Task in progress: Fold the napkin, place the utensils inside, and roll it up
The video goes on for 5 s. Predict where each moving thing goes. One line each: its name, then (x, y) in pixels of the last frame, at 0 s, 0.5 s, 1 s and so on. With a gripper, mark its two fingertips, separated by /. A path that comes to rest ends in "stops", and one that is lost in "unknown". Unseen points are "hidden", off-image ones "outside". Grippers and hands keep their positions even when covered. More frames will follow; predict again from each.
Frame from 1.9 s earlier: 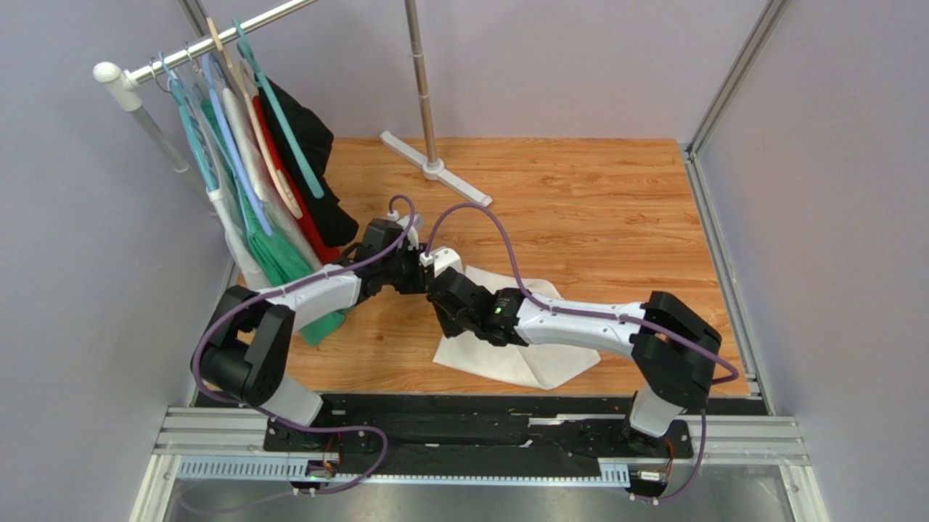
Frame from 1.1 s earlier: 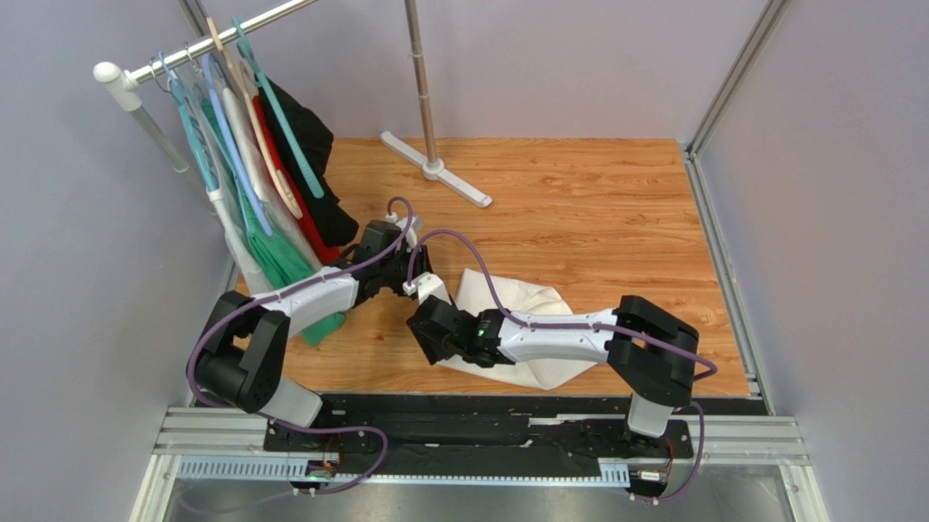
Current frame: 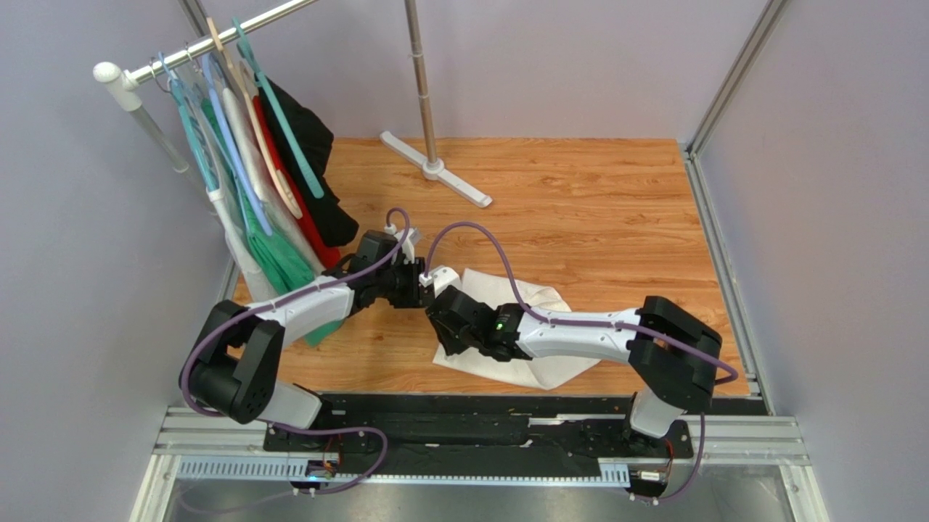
white cloth napkin: (514, 331) (514, 331) (514, 331) (514, 331) (514, 331) (514, 331) (514, 331) (514, 331) (514, 331) (512, 328) (505, 312)
robot's left gripper: (430, 303)/(439, 303) (431, 302)/(439, 301) (430, 302)/(439, 302) (430, 303)/(439, 303) (430, 304)/(439, 304) (430, 304)/(438, 304) (429, 304)/(440, 304) (434, 318)/(455, 318) (463, 273)/(484, 276) (499, 254)/(519, 258) (477, 270)/(497, 273)
robot's right gripper: (441, 337)/(449, 332) (439, 349)/(447, 344) (439, 353)/(451, 345) (440, 354)/(451, 347) (442, 356)/(451, 350) (444, 354)/(445, 354) (434, 352)/(436, 351) (483, 333)/(508, 327) (543, 328)/(572, 336) (548, 320)/(573, 333) (540, 281)/(564, 294)

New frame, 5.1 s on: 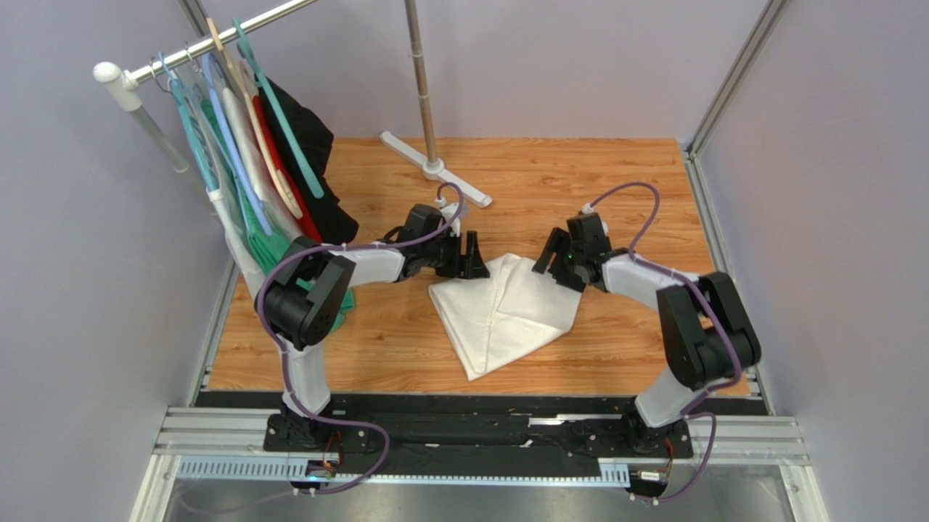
robot's left gripper: (470, 273)/(490, 275) (465, 303)/(485, 304) (453, 288)/(475, 291) (450, 295)/(473, 297) (450, 293)/(473, 296) (449, 292)/(472, 294) (449, 291)/(472, 293) (450, 294)/(473, 296) (453, 316)/(474, 315) (454, 326)/(471, 323) (465, 332)/(469, 332)
robot's right gripper: (535, 268)/(559, 280) (503, 221)/(525, 226) (524, 254)/(547, 256) (539, 329)/(559, 334) (538, 337)/(551, 340) (540, 343)/(552, 346) (546, 348)/(546, 348) stops

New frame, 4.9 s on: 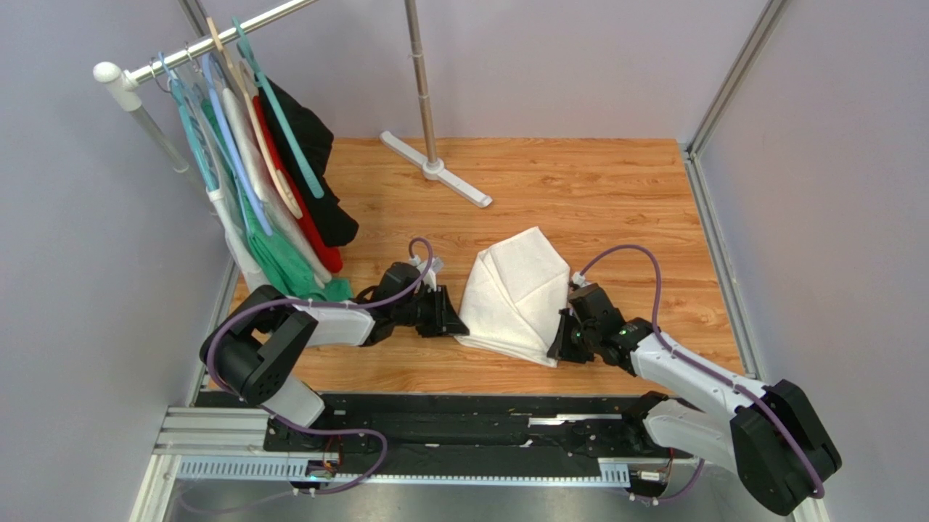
white cloth napkin: (515, 297) (515, 297) (507, 302) (501, 307) (499, 307) (499, 307) (497, 310) stops
robot's left gripper: (464, 332)/(469, 331) (469, 335)/(469, 335) (466, 335)/(466, 335) (449, 345)/(449, 345) (448, 347)/(448, 347) (448, 348)/(448, 348) (440, 348)/(453, 346) (411, 328)/(433, 326) (415, 324)/(437, 333) (450, 321)/(465, 342) (466, 332)/(479, 356)
robot's right gripper: (550, 354)/(550, 354) (555, 349)/(559, 350) (510, 342)/(529, 329) (479, 380)/(491, 358) (477, 382)/(487, 361) (478, 369)/(485, 358) (479, 365)/(479, 365) (477, 370)/(477, 370) (483, 367)/(483, 367) stops

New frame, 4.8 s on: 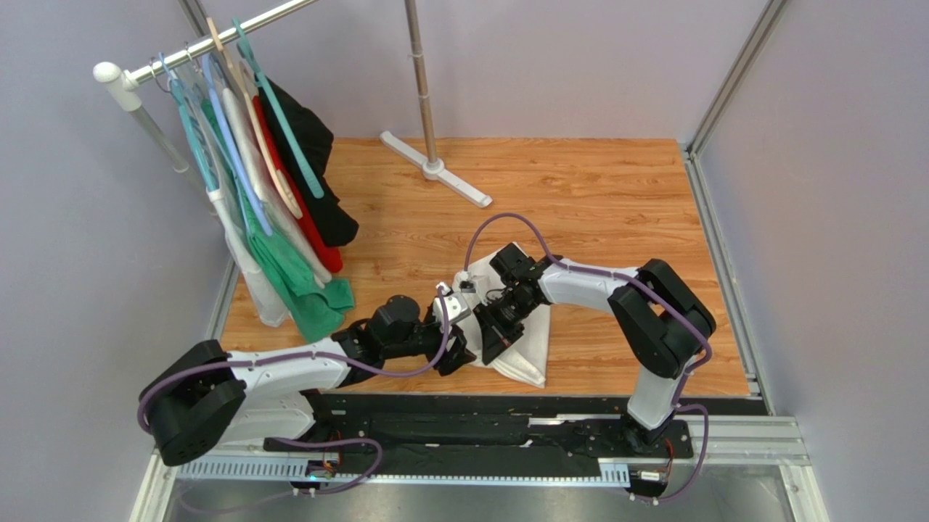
white cloth napkin: (499, 316) (499, 316) (500, 315) (501, 315) (500, 315) (493, 324) (488, 331) stops
robot's left gripper: (463, 332)/(476, 356) (472, 334)/(484, 359) (472, 347)/(483, 374) (472, 349)/(481, 367) (479, 353)/(479, 353) (472, 373)/(472, 373) (468, 377)/(468, 377) stops
robot's right gripper: (485, 361)/(485, 361) (486, 361)/(486, 361) (487, 359)/(487, 359) (487, 359)/(487, 359) (487, 352)/(490, 350) (527, 311)/(540, 311) (511, 334)/(525, 321) (500, 374)/(512, 356) (492, 387)/(502, 368) (489, 391)/(497, 374) (491, 379)/(501, 360)

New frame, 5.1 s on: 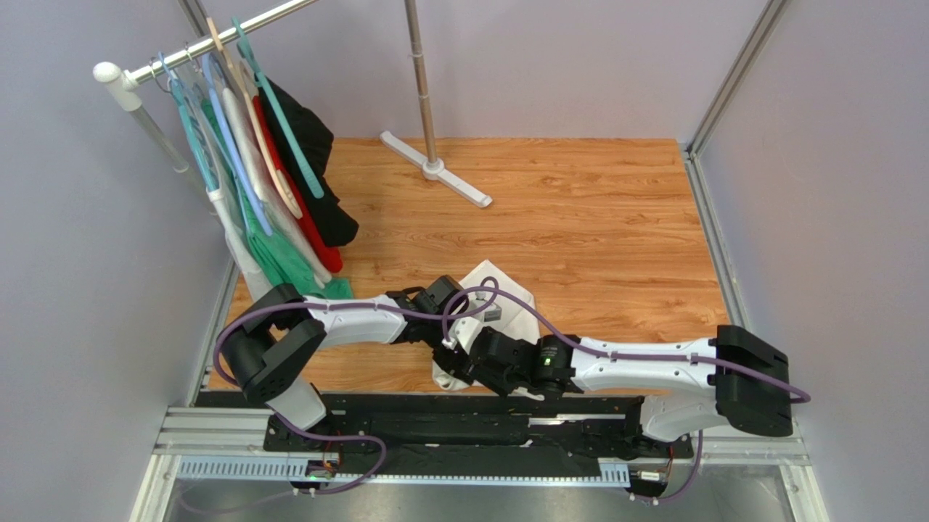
robot's left gripper: (472, 382)/(472, 382) (472, 382)/(472, 382) (471, 381)/(471, 381) (454, 347)/(467, 357) (432, 337)/(451, 349) (433, 338)/(453, 350) (434, 332)/(454, 342) (426, 315)/(454, 327) (416, 322)/(442, 334) (431, 336)/(453, 355) (432, 350)/(455, 372)
robot's right gripper: (491, 378)/(501, 360) (491, 390)/(500, 373) (499, 379)/(500, 379) (491, 364)/(491, 364) (473, 359)/(473, 359) (477, 362)/(477, 362) (476, 360)/(476, 360) (490, 371)/(491, 371) stops

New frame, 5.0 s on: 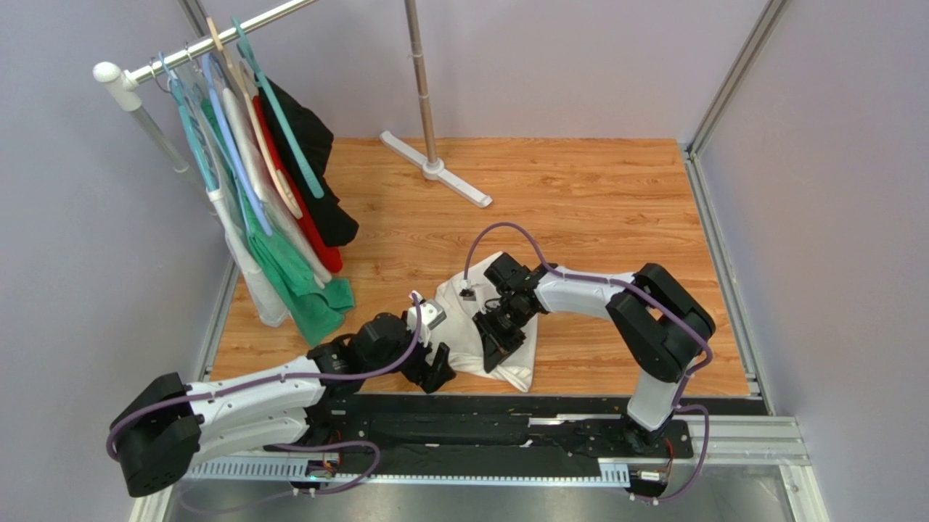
robot's left gripper: (432, 350)/(455, 372) (435, 350)/(458, 374) (438, 351)/(446, 358) (440, 348)/(441, 349) (455, 347)/(455, 348) (460, 354)/(461, 354) stops
robot's right gripper: (487, 368)/(487, 368) (487, 365)/(487, 365) (487, 365)/(487, 365) (486, 362)/(487, 362) (491, 359)/(491, 359) (515, 325)/(526, 320) (505, 360)/(518, 353) (495, 377)/(509, 374) (506, 377)/(521, 376) (521, 360)/(537, 360) (528, 349)/(544, 348)

